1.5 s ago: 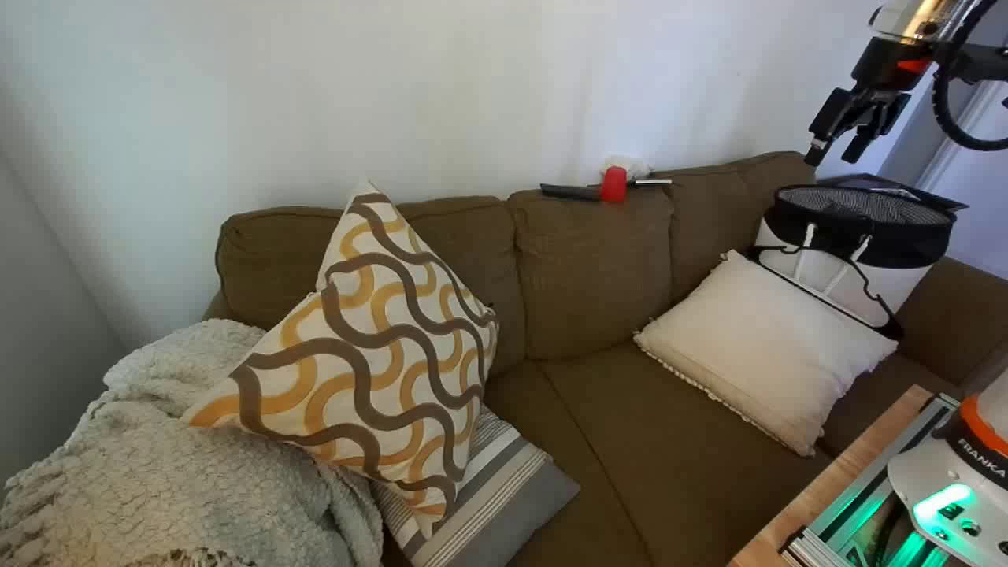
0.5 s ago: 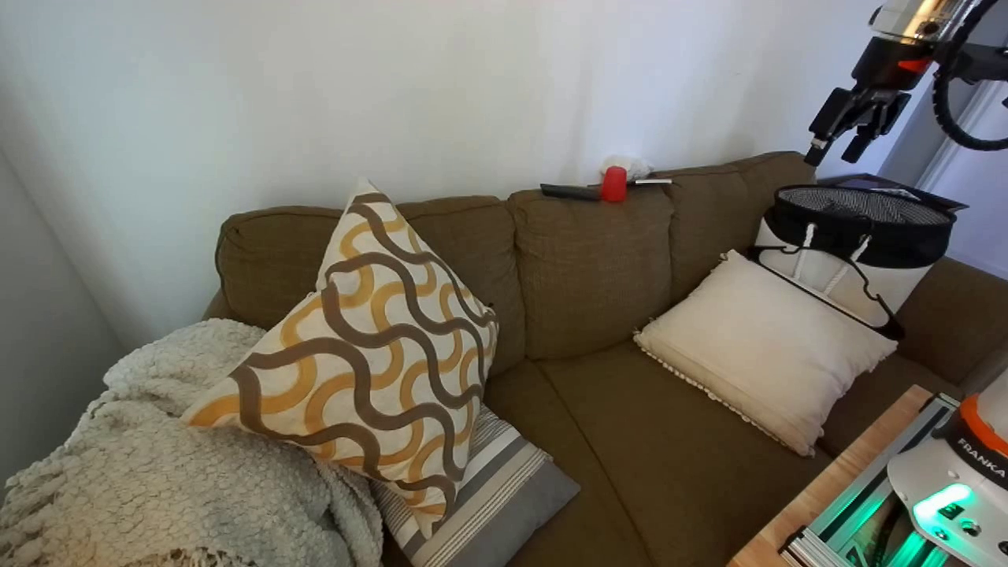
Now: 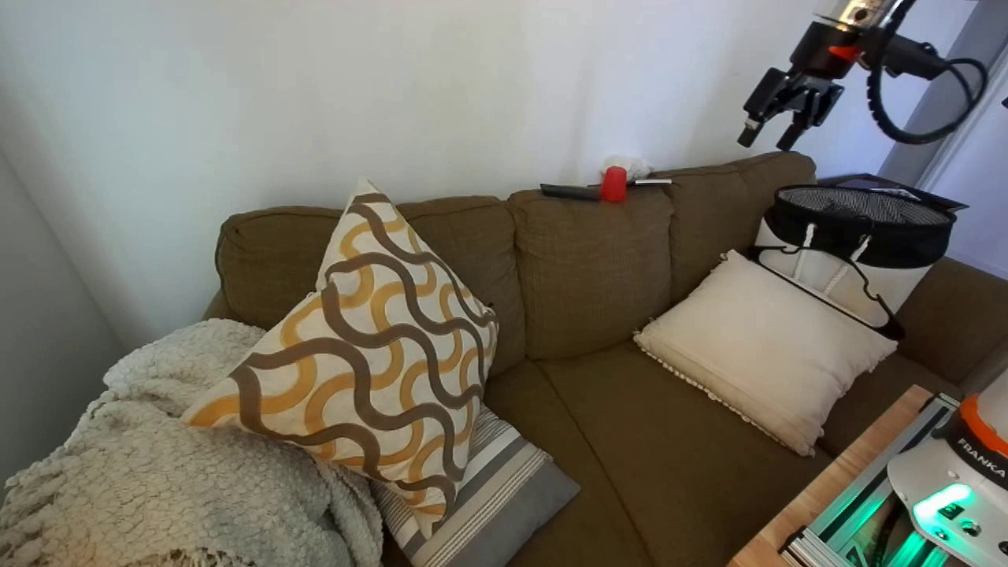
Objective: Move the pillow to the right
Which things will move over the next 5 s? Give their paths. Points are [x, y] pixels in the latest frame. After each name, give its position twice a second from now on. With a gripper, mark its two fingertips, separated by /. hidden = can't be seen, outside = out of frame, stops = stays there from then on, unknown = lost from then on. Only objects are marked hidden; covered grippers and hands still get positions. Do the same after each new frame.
gripper: [778, 149]/[743, 146] [653, 153]/[625, 153] [577, 178]/[551, 184] [577, 173]/[551, 179] [577, 173]/[551, 179] [577, 174]/[551, 179] [557, 171]/[526, 175] [505, 176]/[475, 185] [490, 161]/[465, 170] [415, 159]/[388, 176] [389, 156]/[359, 171]

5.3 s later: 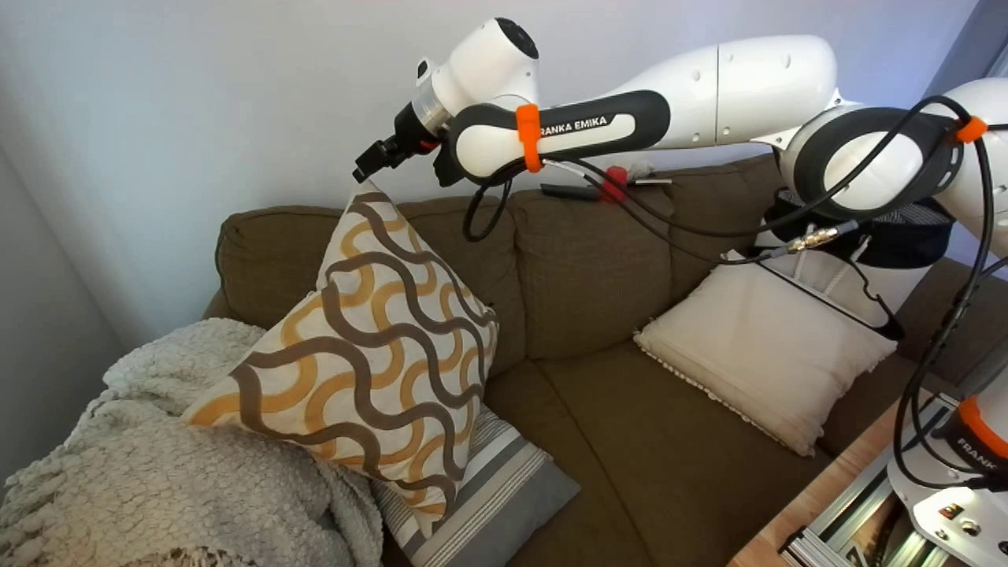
wavy-patterned pillow: [375, 361] [373, 362] [372, 364] [372, 365] [371, 366] [378, 363] [395, 353] [415, 343] [437, 345] [489, 362] [582, 348]
gripper: [390, 162]/[360, 176] [387, 195]/[356, 205] [370, 212]/[349, 216] [366, 223]/[361, 224] [363, 216]/[360, 217] [371, 214]/[368, 216] [415, 198]/[411, 201] [460, 188]/[456, 190] [485, 202]/[480, 205] [577, 221]/[572, 223] [663, 205]/[656, 206]

